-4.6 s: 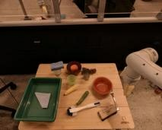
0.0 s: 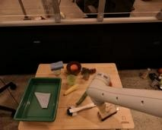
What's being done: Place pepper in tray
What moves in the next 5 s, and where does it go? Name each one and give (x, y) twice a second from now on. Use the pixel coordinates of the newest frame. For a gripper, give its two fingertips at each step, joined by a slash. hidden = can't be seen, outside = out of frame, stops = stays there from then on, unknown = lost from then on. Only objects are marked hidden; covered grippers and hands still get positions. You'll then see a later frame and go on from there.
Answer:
green pepper: (83, 98) (83, 98) (83, 98) (83, 98) (82, 98) (82, 97) (81, 97) (81, 97) (81, 96) stops
robot's right gripper: (104, 113)/(91, 97) (101, 116)/(88, 99) (97, 117)/(84, 101) (96, 119)/(83, 102) (91, 108)/(78, 95) (87, 105)/(73, 93) (88, 102)/(74, 91) (89, 102)/(76, 91) (89, 104)/(77, 93) (85, 101)/(78, 96) (82, 99)/(81, 98)

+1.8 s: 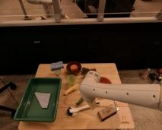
green pepper: (83, 98) (82, 98) (82, 97) (81, 97) (81, 96) (80, 96) (80, 95) (79, 95) (78, 93) (75, 92) (73, 90)
robot's right gripper: (94, 112)/(81, 97) (88, 106)/(75, 94) (87, 103)/(73, 91) (89, 102)/(76, 91) (89, 103)/(77, 93) (87, 103)/(78, 95) (83, 100)/(80, 97) (81, 97)/(80, 96) (78, 95)/(77, 94) (74, 93)/(73, 93) (69, 93)/(68, 92)

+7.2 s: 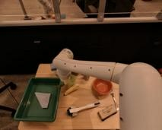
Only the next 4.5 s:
green pepper: (64, 82) (62, 82) (55, 87) (49, 90) (46, 93) (45, 93) (45, 93) (47, 95) (48, 97) (49, 99)
robot's right gripper: (64, 84)/(63, 83) (65, 82)/(64, 81) (58, 85)/(57, 84) (52, 89)/(50, 89) (47, 93)/(46, 93) (46, 95)/(44, 94) (46, 95)/(45, 94) (51, 97)/(43, 92) (56, 99)/(42, 89) (56, 98)/(42, 88)

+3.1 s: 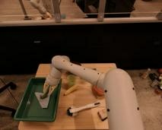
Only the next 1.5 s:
green pepper: (46, 93) (47, 95) (48, 98) (49, 99)
robot's right gripper: (46, 95)/(45, 94) (52, 98)/(43, 92) (56, 98)/(42, 89) (57, 98)/(42, 88)

